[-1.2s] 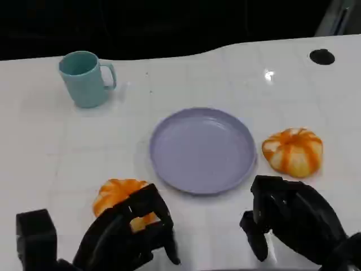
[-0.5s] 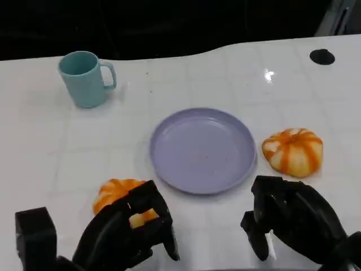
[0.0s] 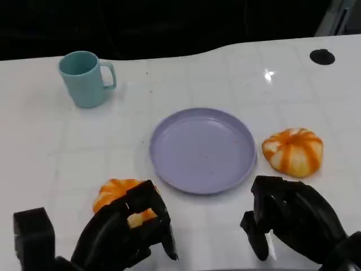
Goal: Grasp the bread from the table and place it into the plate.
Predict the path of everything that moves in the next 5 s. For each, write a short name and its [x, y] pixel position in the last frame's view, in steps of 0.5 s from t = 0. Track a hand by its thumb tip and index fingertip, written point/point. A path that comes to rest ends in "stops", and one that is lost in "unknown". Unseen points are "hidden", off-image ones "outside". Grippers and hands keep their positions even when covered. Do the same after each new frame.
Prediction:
orange striped bread roll: [127, 207] [127, 207] [127, 207] [127, 207] [129, 206] [128, 202] [126, 192] [136, 171] [160, 145] [189, 128] [198, 120]
left robot hand: [175, 259]/[169, 222] [156, 249]/[162, 200] [137, 240]/[155, 178] [122, 236]/[148, 171] [117, 235]/[144, 180] [113, 229]/[137, 182] [112, 220]/[132, 175] [126, 203]/[141, 154] [150, 176]/[165, 128] [177, 155]/[195, 112] [179, 142]/[202, 113]
right robot hand: [263, 260]/[261, 225] [261, 260]/[258, 225] [258, 260]/[255, 226] [257, 261]/[254, 227] [258, 263]/[255, 228] [259, 264]/[255, 229] [259, 266]/[256, 230] stops

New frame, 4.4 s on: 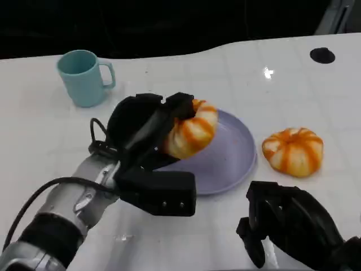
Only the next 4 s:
orange striped bread roll: [188, 129] [196, 122] [201, 120] [191, 138] [212, 147] [218, 148] stops
left robot hand: [177, 158]/[193, 112] [179, 145]/[201, 113] [180, 137]/[205, 117] [175, 151]/[195, 134] [172, 153]/[192, 141] [166, 176]/[182, 157] [158, 205]/[170, 176] [155, 249]/[154, 206] [167, 264]/[161, 218]

